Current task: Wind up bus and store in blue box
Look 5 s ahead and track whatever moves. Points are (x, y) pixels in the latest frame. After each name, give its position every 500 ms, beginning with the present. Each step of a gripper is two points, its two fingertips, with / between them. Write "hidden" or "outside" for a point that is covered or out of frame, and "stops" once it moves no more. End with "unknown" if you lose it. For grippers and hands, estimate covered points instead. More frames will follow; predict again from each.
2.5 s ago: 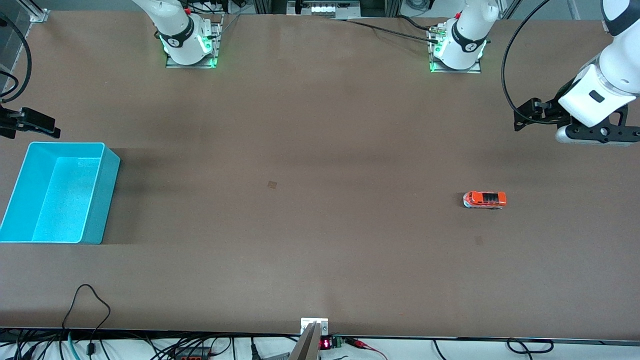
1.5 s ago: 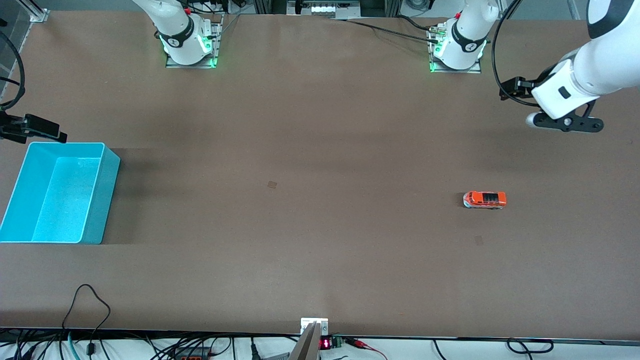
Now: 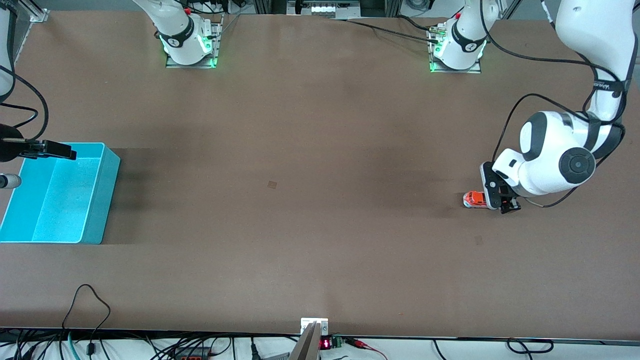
orange toy bus: (485, 200) (485, 200) (486, 200) (488, 200) (520, 198) (540, 196) (542, 195) (542, 195) (514, 192) (424, 185) (334, 178)
robot's left gripper: (490, 176)/(496, 203) (485, 185)/(489, 210) (484, 193)/(486, 206) (487, 192)/(489, 206) (523, 190)/(526, 203) (541, 188)/(542, 202) (544, 188)/(546, 202) (545, 188)/(547, 202) (547, 182)/(550, 207) (548, 173)/(553, 199) (553, 155)/(564, 182)

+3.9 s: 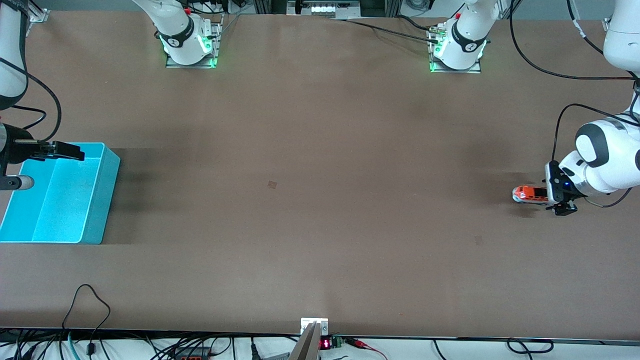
orange toy bus: (533, 194) (443, 187) (352, 179) (256, 171) (157, 162) (135, 160) stops
robot's left gripper: (546, 182)/(549, 207) (547, 176)/(552, 202) (551, 159)/(561, 186) (553, 133)/(571, 158) (556, 118)/(580, 139) (554, 118)/(579, 138) (552, 118)/(582, 132) (534, 121)/(570, 131) (521, 131)/(560, 132) (532, 122)/(574, 119) (529, 122)/(570, 120)
robot's right gripper: (47, 157)/(82, 156) (47, 157)/(82, 157) (47, 157)/(82, 157) (47, 157)/(82, 157) (47, 157)/(82, 157) (47, 157)/(82, 157) (52, 158)/(86, 157) (71, 161)/(103, 159) (95, 155)/(122, 144) (105, 166)/(122, 143) (118, 172)/(129, 147)

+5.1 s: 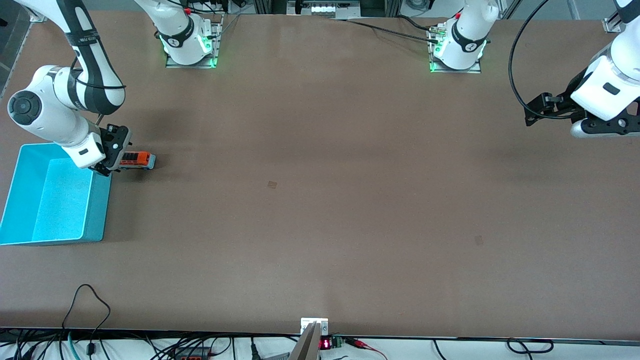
orange toy bus: (135, 160) (135, 160) (135, 160) (128, 163) (113, 170) (97, 177) (80, 182) (62, 183) (60, 187) stops
robot's left gripper: (528, 122)/(570, 120) (520, 121)/(562, 120) (518, 120)/(560, 120) (516, 120)/(558, 120) (513, 119)/(555, 119) stops
robot's right gripper: (119, 170)/(129, 145) (126, 166)/(135, 142) (129, 170)/(138, 147) (134, 168)/(140, 154) (135, 171)/(142, 158) (111, 183)/(125, 173) (57, 180)/(75, 176) (53, 187)/(69, 185) (55, 189)/(70, 188) (45, 193)/(67, 191) (24, 196)/(55, 192)

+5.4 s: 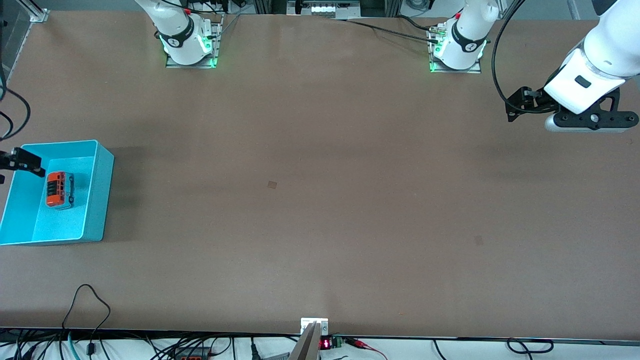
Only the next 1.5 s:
robot's right gripper: (7, 181)/(44, 174) (24, 151)/(63, 143) (30, 130)/(71, 123) (34, 126)/(74, 123)

